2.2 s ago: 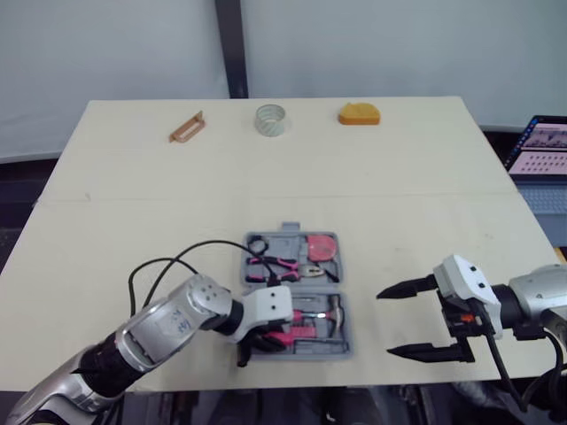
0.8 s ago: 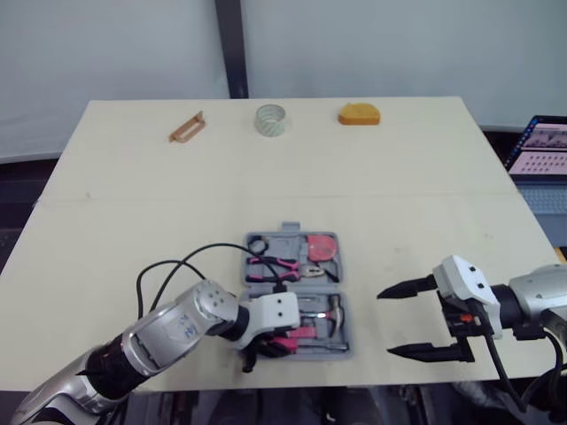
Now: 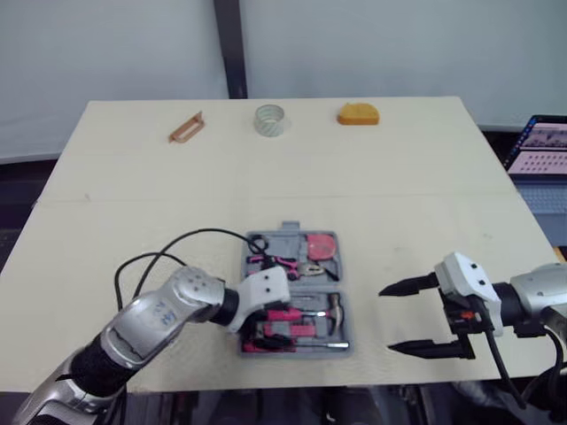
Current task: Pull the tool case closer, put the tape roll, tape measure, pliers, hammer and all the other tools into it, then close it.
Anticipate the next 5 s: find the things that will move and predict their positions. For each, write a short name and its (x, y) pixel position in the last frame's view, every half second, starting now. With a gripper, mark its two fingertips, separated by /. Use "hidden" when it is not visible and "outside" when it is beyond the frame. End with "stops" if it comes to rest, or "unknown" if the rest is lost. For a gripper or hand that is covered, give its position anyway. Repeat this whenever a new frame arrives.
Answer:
grey tool case: (295, 294) (295, 294) (295, 294) (295, 294) (295, 294) (296, 295) (296, 296) (297, 297) (297, 306) (297, 314) (297, 317)
pink-handled screwdriver: (295, 346) (295, 345) (295, 345) (295, 345) (295, 345) (296, 346) (297, 348) (299, 349) (298, 361) (298, 370) (298, 373)
pink-handled hammer: (297, 314) (297, 314) (297, 314) (297, 314) (297, 314) (297, 315) (298, 315) (299, 316) (298, 327) (298, 336) (298, 339)
pink and black pliers: (285, 269) (285, 269) (285, 269) (285, 269) (285, 269) (286, 270) (286, 271) (286, 272) (288, 280) (288, 287) (287, 289)
pink tape measure: (322, 247) (322, 247) (322, 247) (322, 247) (322, 247) (322, 247) (322, 248) (322, 248) (326, 258) (327, 264) (326, 265)
black tape roll: (258, 244) (258, 244) (258, 244) (258, 244) (258, 244) (258, 245) (258, 246) (259, 247) (261, 253) (261, 259) (259, 262)
clear tester screwdriver: (283, 298) (283, 298) (283, 298) (283, 298) (283, 298) (284, 299) (284, 300) (284, 301) (285, 311) (285, 319) (284, 322)
left gripper: (294, 343)/(292, 337) (287, 347)/(285, 342) (288, 345)/(286, 341) (290, 342)/(288, 337) (277, 324)/(274, 320) (268, 311)/(265, 307) (260, 301)/(257, 298) (252, 290)/(250, 288) (253, 298)/(250, 295) (253, 305)/(250, 302) (252, 309)/(249, 305)
right gripper: (377, 294)/(387, 347) (377, 291)/(386, 342) (377, 292)/(385, 344) (377, 292)/(385, 344) (372, 284)/(377, 331) (363, 283)/(365, 317) (352, 285)/(352, 303) (341, 287)/(339, 289) (342, 298)/(340, 300) (343, 306)/(341, 308) (342, 307)/(340, 310)

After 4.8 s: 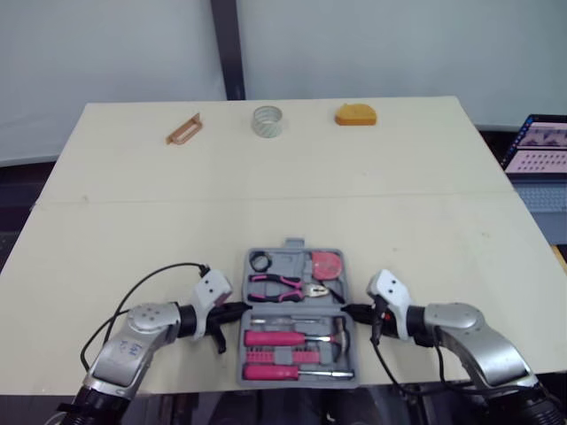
grey tool case: (297, 317) (297, 318) (296, 319) (296, 319) (296, 319) (291, 319) (291, 318) (289, 316) (285, 321) (277, 344) (274, 367)
pink-handled screwdriver: (298, 373) (298, 375) (299, 376) (299, 376) (299, 376) (294, 377) (294, 377) (293, 375) (292, 374) (270, 392) hidden
pink-handled hammer: (298, 338) (298, 339) (298, 340) (298, 340) (298, 340) (293, 341) (293, 341) (291, 339) (290, 337) (277, 357) hidden
pink and black pliers: (287, 289) (287, 290) (286, 291) (286, 291) (285, 291) (279, 292) (278, 292) (274, 291) (271, 295) (269, 310) hidden
pink tape measure: (326, 265) (325, 266) (323, 267) (323, 267) (322, 266) (315, 265) (314, 263) (314, 260) (318, 269) (320, 304) hidden
black tape roll: (260, 261) (259, 263) (258, 265) (257, 265) (255, 265) (249, 266) (247, 265) (242, 263) (237, 274) (233, 291) hidden
clear tester screwdriver: (284, 321) (284, 322) (283, 324) (283, 324) (283, 324) (278, 325) (278, 325) (276, 324) (274, 323) (265, 336) hidden
left gripper: (252, 308)/(250, 305) (252, 310)/(249, 306) (251, 312)/(248, 308) (241, 328)/(238, 324) (251, 364)/(249, 359) (254, 370)/(252, 366) (255, 370)/(252, 365) (256, 369)/(254, 365) (258, 368)/(255, 364) (201, 342)/(198, 339) (205, 330)/(202, 328)
right gripper: (342, 307)/(340, 310) (342, 307)/(340, 310) (342, 307)/(340, 310) (357, 268)/(343, 284) (336, 267)/(329, 267) (324, 266)/(317, 262) (320, 268)/(311, 263) (321, 261)/(314, 260) (328, 257)/(320, 270) (328, 282)/(328, 305) (321, 325)/(324, 353)

